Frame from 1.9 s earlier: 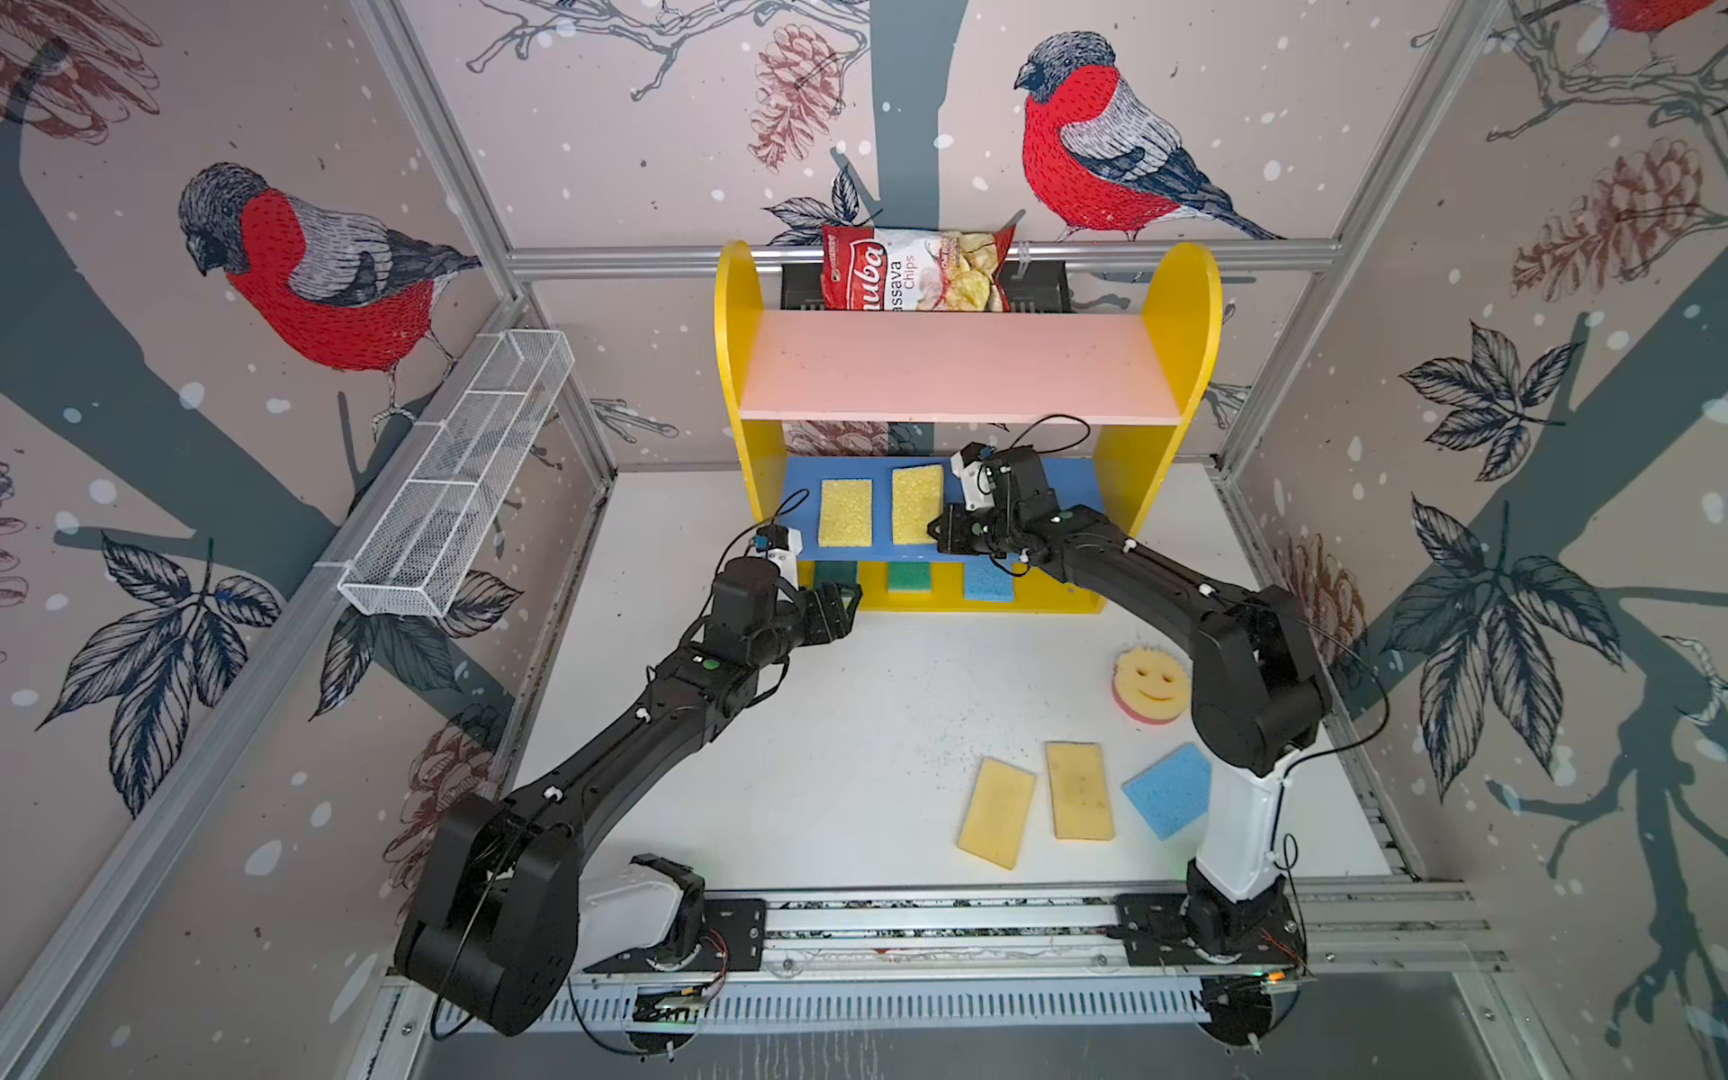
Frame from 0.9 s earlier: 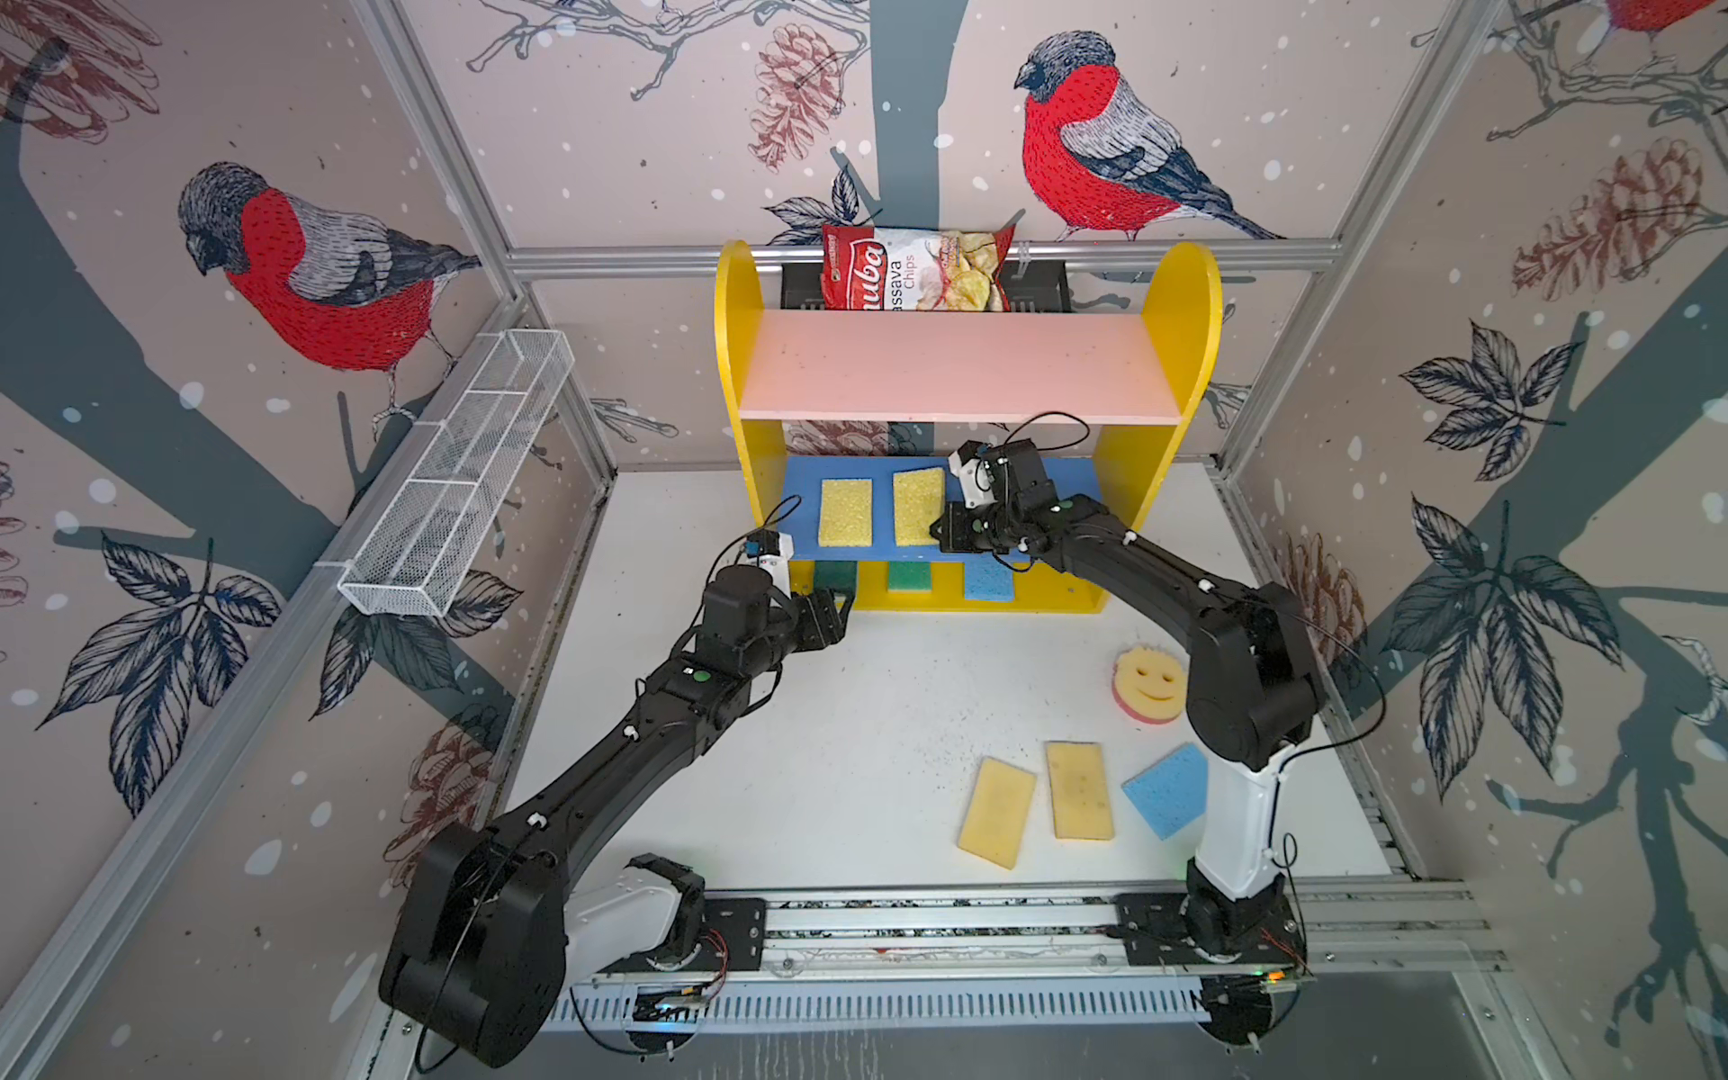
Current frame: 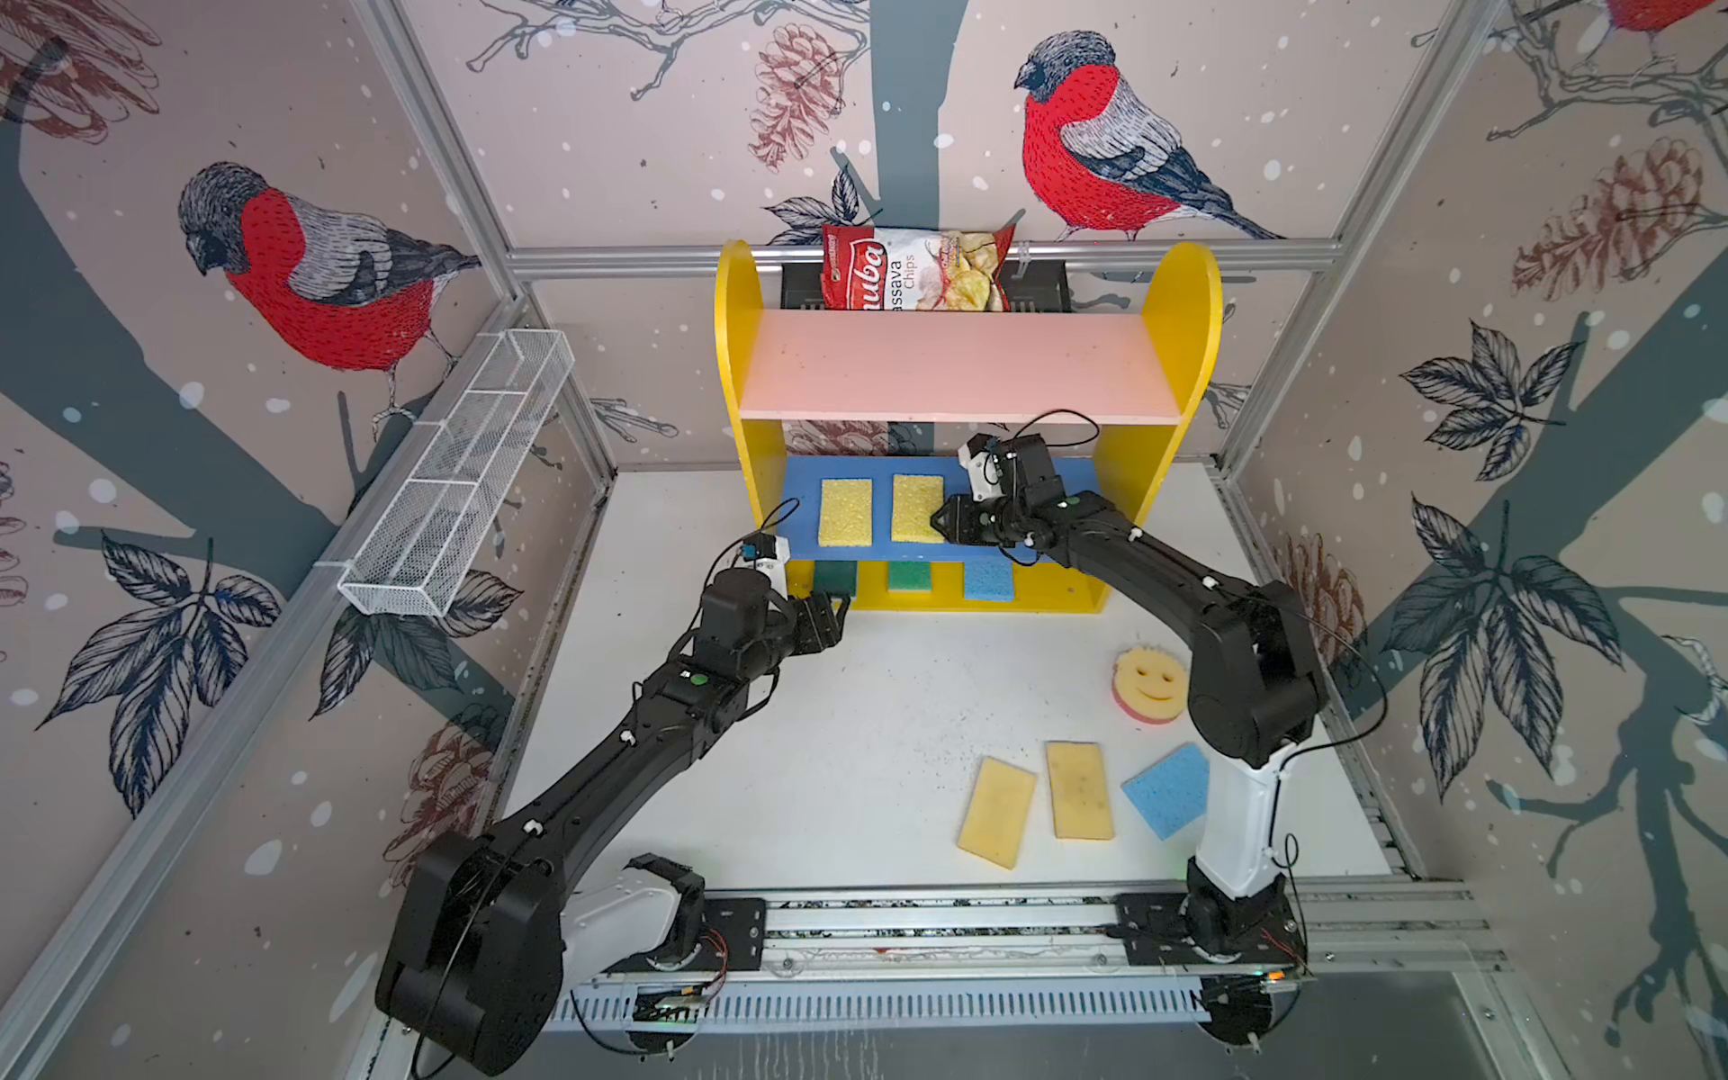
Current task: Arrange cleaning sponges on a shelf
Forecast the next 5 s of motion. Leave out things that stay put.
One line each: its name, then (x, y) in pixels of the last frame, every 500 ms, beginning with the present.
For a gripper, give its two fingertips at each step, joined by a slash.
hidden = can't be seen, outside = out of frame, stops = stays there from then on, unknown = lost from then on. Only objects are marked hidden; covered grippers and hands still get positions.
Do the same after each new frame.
orange-yellow rectangular sponge: (996, 810) (996, 810) (996, 810) (996, 810) (996, 810) (996, 810) (999, 815) (980, 780) (894, 695) (837, 663) (840, 651)
robot's left gripper: (808, 602)/(848, 596) (808, 604)/(848, 597) (806, 603)/(847, 597) (803, 608)/(843, 603) (849, 700)/(891, 708) (935, 749)/(978, 773) (973, 774)/(1001, 791) (966, 745)/(969, 746) (860, 665)/(861, 665) (812, 642)/(814, 642) (814, 632)/(816, 631)
robot's right gripper: (931, 521)/(948, 522) (938, 522)/(947, 523) (940, 517)/(956, 518) (944, 542)/(961, 542) (989, 610)/(1008, 612) (1022, 618)/(1048, 623) (1021, 616)/(1050, 623) (1015, 607)/(1045, 615) (952, 615)/(983, 615) (859, 676)/(888, 662) (845, 681)/(867, 670)

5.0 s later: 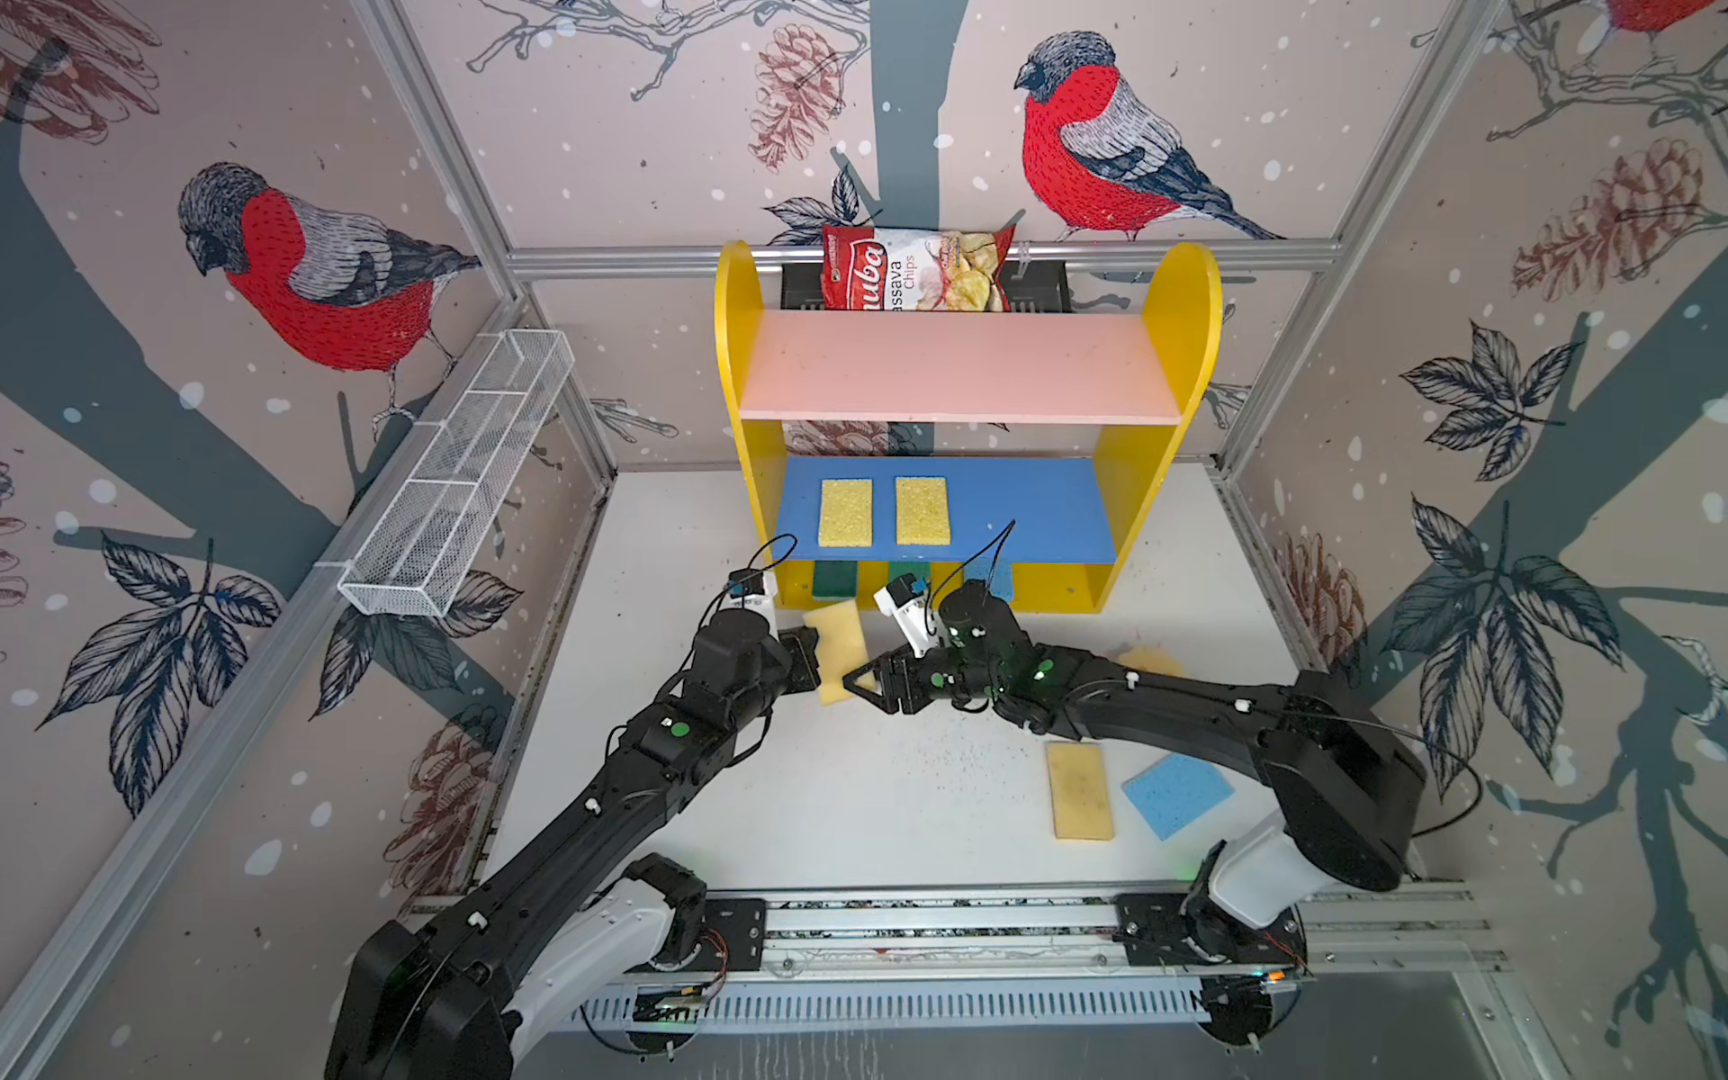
orange-yellow rectangular sponge: (840, 651) (894, 605) (948, 559) (982, 527) (985, 515) stops
robot's left gripper: (814, 632)/(816, 631) (797, 630)/(825, 624) (767, 626)/(828, 616) stops
robot's right gripper: (845, 681)/(867, 670) (859, 663)/(861, 662) (935, 594)/(936, 593) (1002, 545)/(1005, 545) (993, 536)/(995, 536) (1001, 529)/(1004, 530) (997, 521)/(999, 521) (1001, 527)/(1003, 527) (1000, 531)/(1012, 530) stops

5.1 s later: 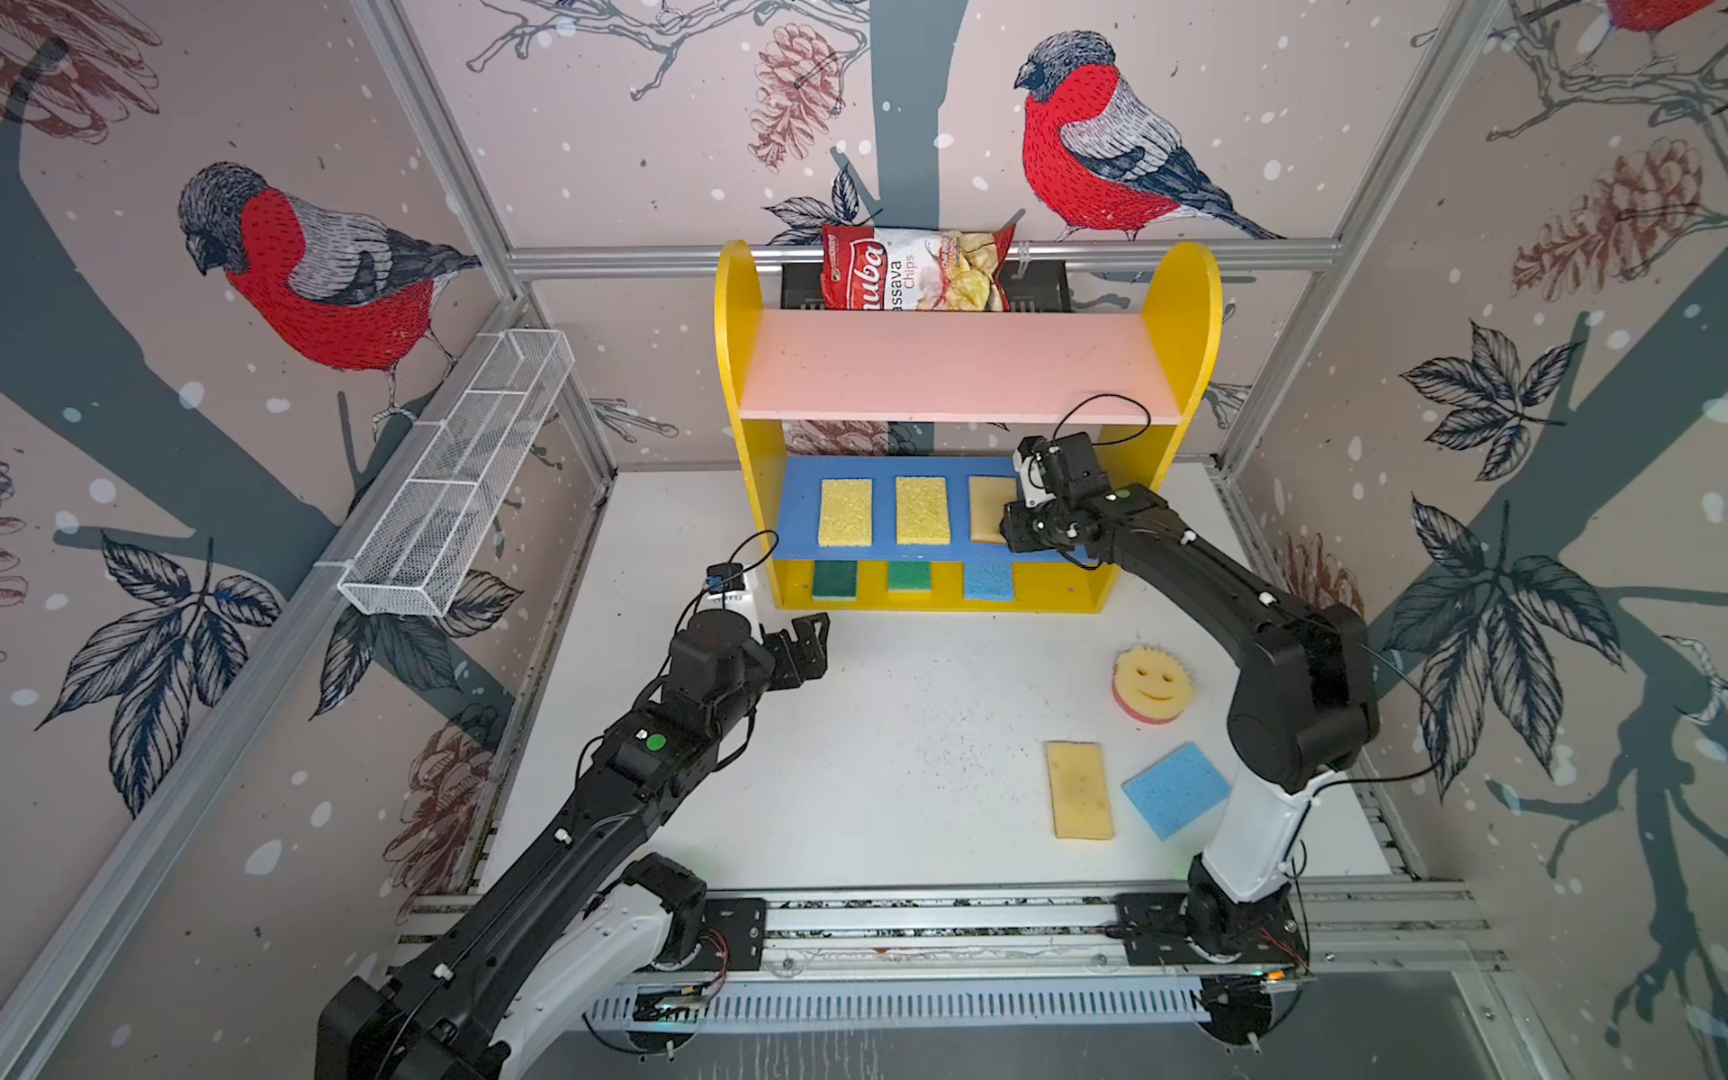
robot's left gripper: (766, 626)/(826, 617) (765, 627)/(826, 618) (765, 624)/(825, 615) (762, 623)/(823, 614) (762, 623)/(824, 615) (764, 624)/(826, 615) (764, 624)/(826, 616) (764, 626)/(825, 618) (819, 621)/(835, 619) (841, 604)/(855, 604) (824, 616)/(838, 616)

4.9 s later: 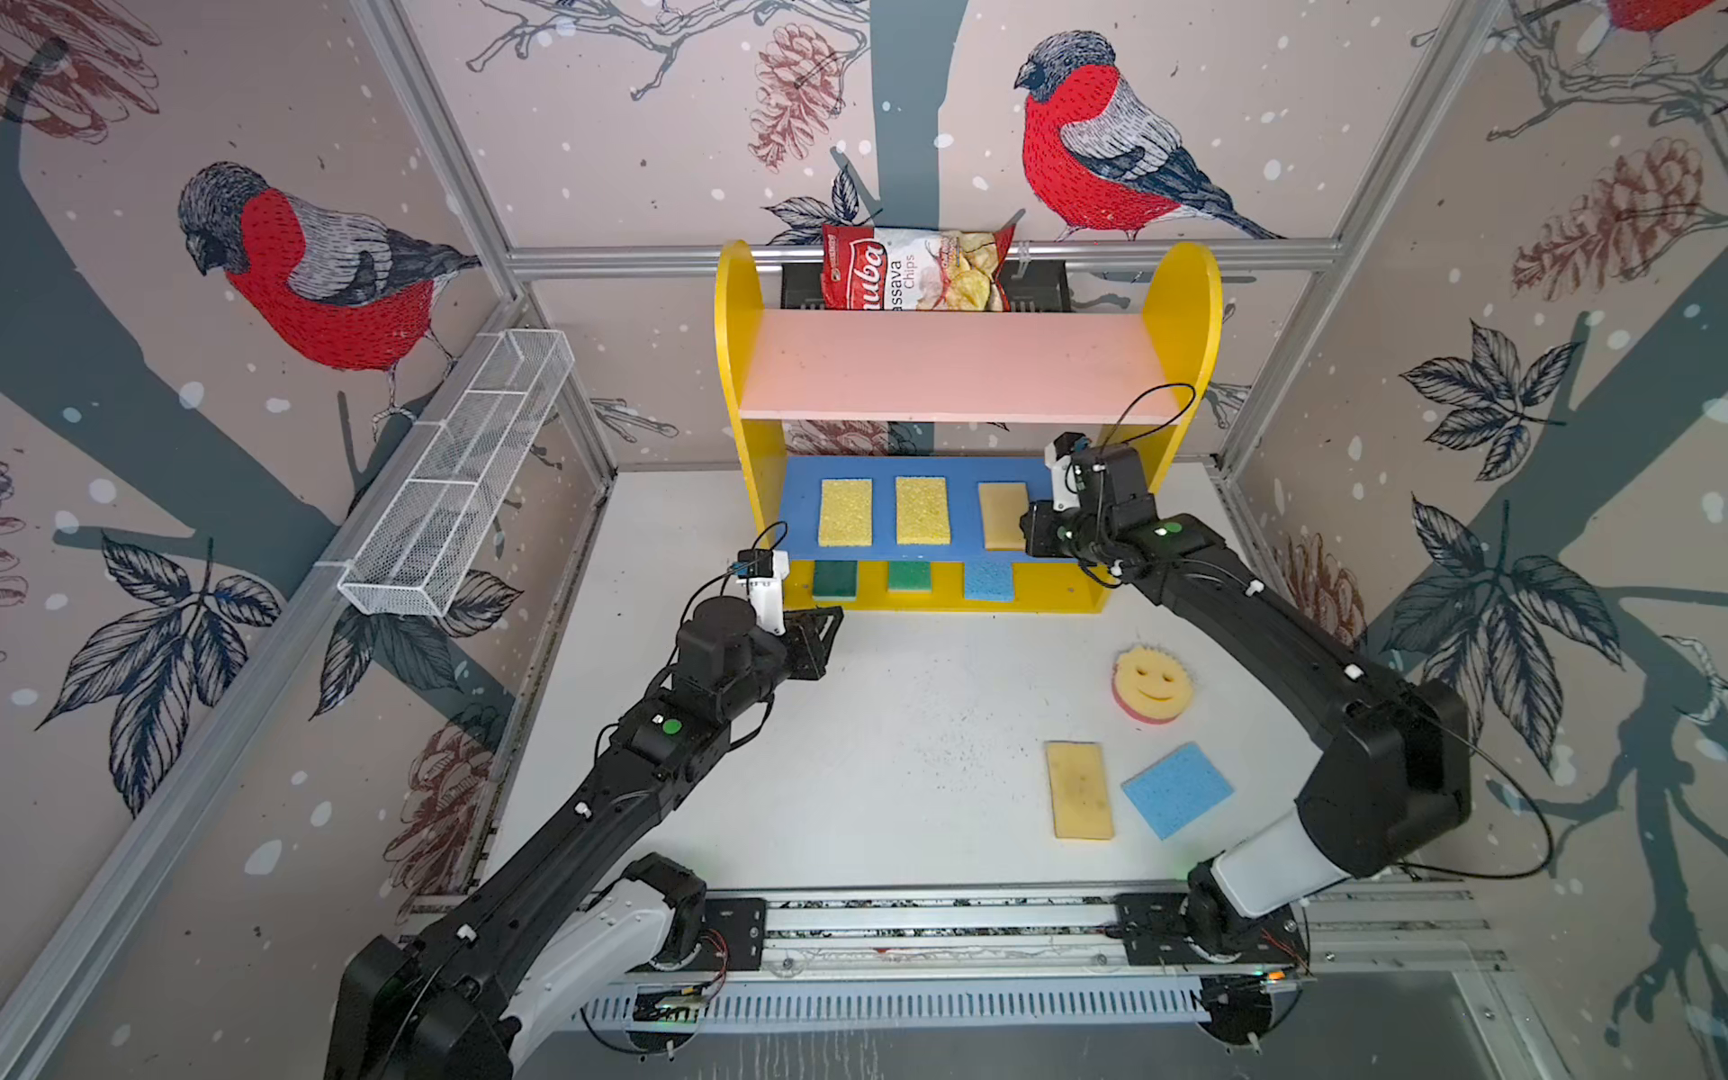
orange-yellow rectangular sponge: (1080, 788) (1080, 788) (1080, 788) (1080, 788) (1080, 788) (1080, 788) (1079, 789) (1077, 791) (1063, 792) (1048, 794) (1025, 800)
robot's left gripper: (827, 612)/(842, 612) (816, 620)/(831, 619) (814, 621)/(829, 620) (814, 621)/(829, 620) (814, 620)/(829, 620) (798, 624)/(856, 622) (811, 615)/(866, 614) (839, 601)/(886, 601) stops
robot's right gripper: (1021, 522)/(1030, 522) (1013, 547)/(1014, 547) (1011, 554)/(1012, 554) (1008, 548)/(1009, 548) (1010, 550)/(1011, 550) (1025, 590)/(1048, 593) (1073, 683)/(1120, 696) (1059, 730)/(1097, 749) (1001, 731)/(1032, 743) (986, 694)/(1031, 706) (1022, 764)/(1066, 776)

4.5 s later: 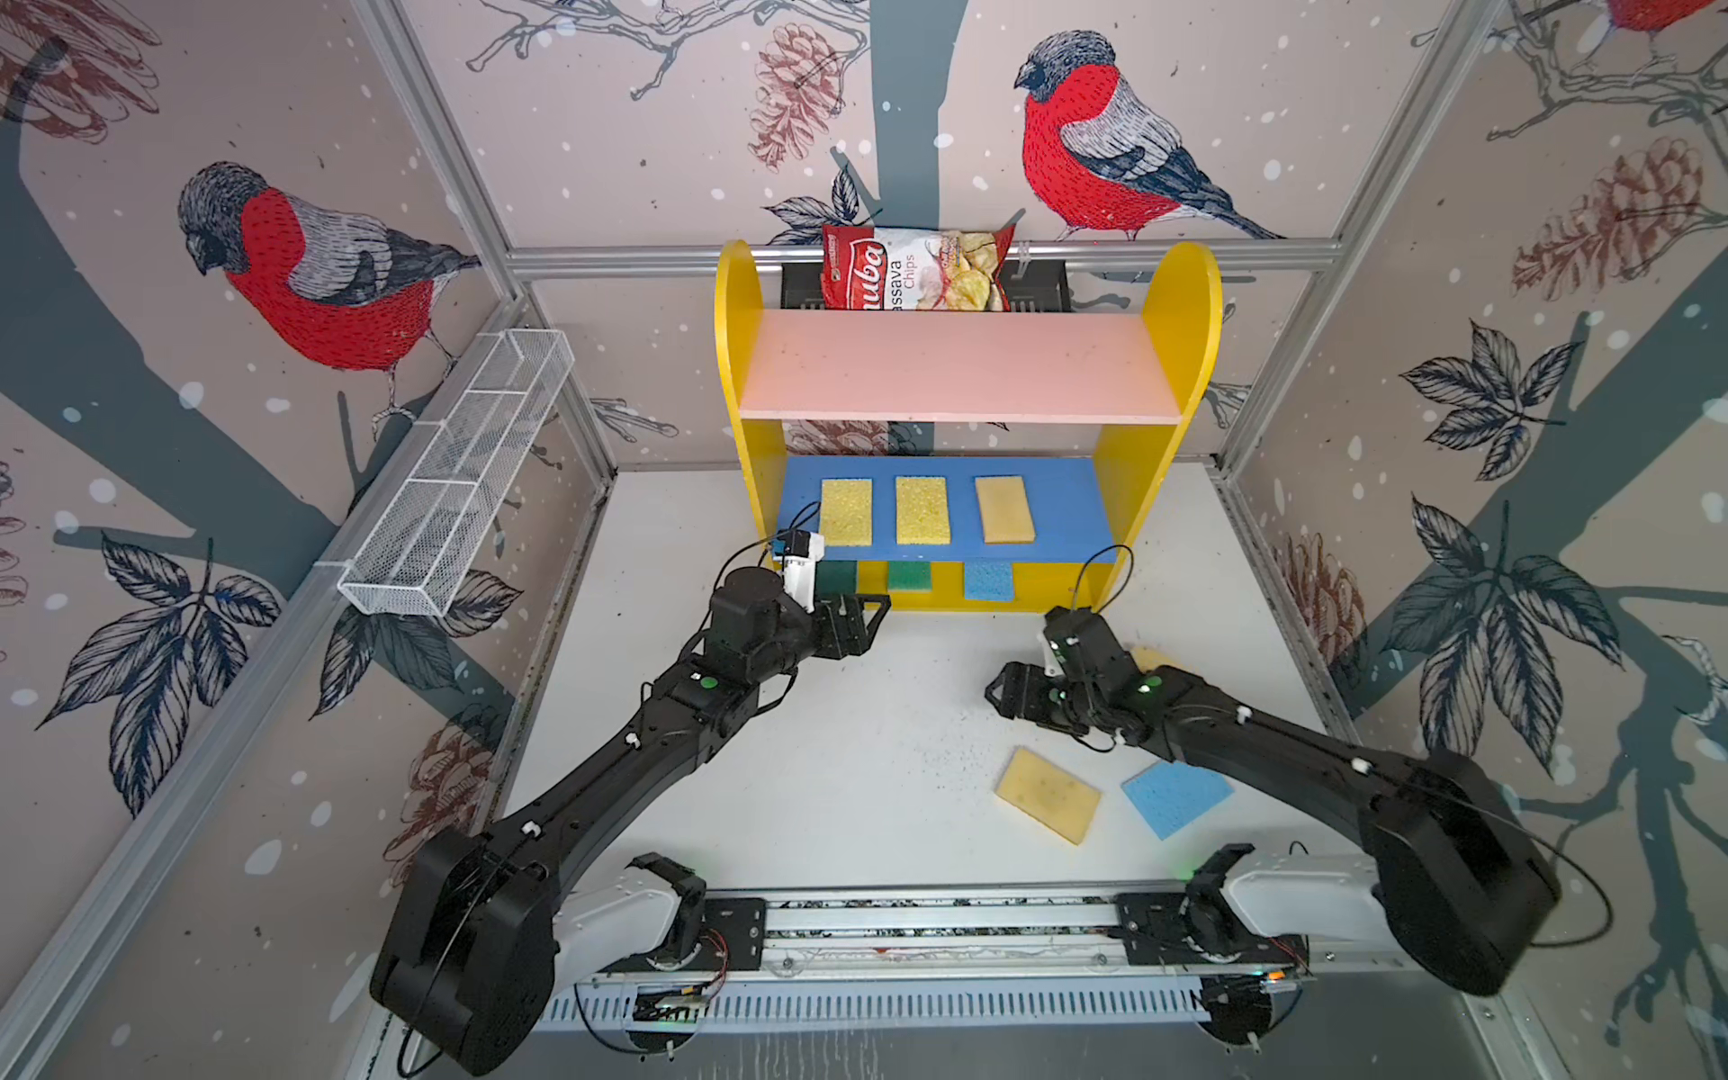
orange-yellow rectangular sponge: (1048, 794) (1025, 800) (1002, 806) (988, 810) (988, 810) (973, 795) (945, 759) (880, 653) (842, 599) stops
robot's left gripper: (843, 598)/(888, 600) (842, 605)/(887, 606) (842, 607)/(888, 609) (835, 612)/(882, 613) (839, 618)/(882, 616) (838, 613)/(882, 610) (833, 609)/(877, 606) (797, 620)/(847, 618) (803, 609)/(842, 609) (821, 585)/(823, 585) (829, 584)/(831, 584)
robot's right gripper: (986, 694)/(1030, 706) (1022, 764)/(1066, 776) (957, 754)/(961, 754) (930, 725)/(953, 724) (985, 784)/(1033, 772) (991, 788)/(1009, 784) (964, 757)/(966, 757) (898, 645)/(899, 644) (850, 597)/(851, 596) (870, 593)/(899, 580) (875, 616)/(888, 600)

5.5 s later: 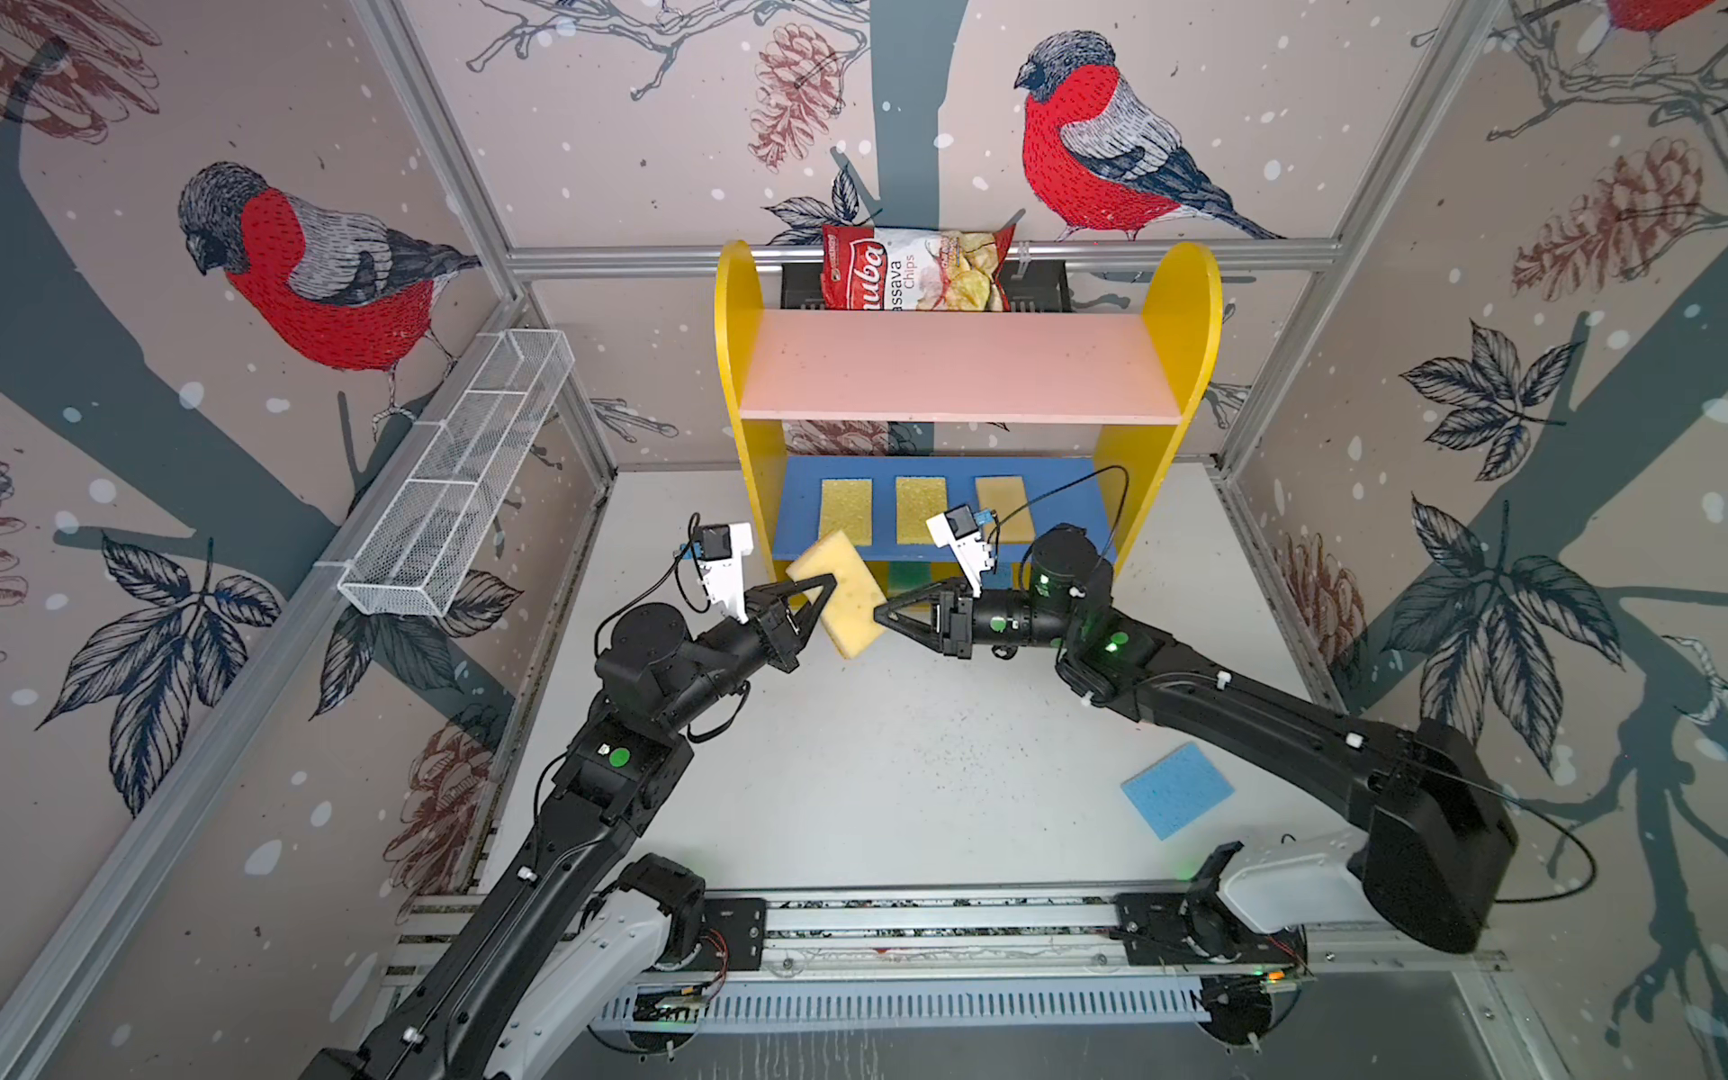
orange-yellow rectangular sponge: (842, 594) (821, 517) (811, 416) (793, 362) (806, 350) (815, 354) stops
robot's left gripper: (832, 578)/(834, 578) (776, 572)/(820, 579) (702, 605)/(762, 602) (670, 640)/(735, 632) (672, 638)/(740, 631) (671, 637)/(738, 630) (666, 636)/(734, 628) (664, 637)/(733, 629) (657, 640)/(726, 630) stops
robot's right gripper: (874, 615)/(877, 610) (866, 566)/(866, 566) (842, 445)/(843, 445) (813, 394)/(815, 394) (829, 383)/(830, 383) (838, 387)/(845, 388) (840, 379)/(855, 384) (832, 364)/(858, 372) (823, 392)/(831, 392) (823, 413)/(824, 413) (813, 403)/(814, 403)

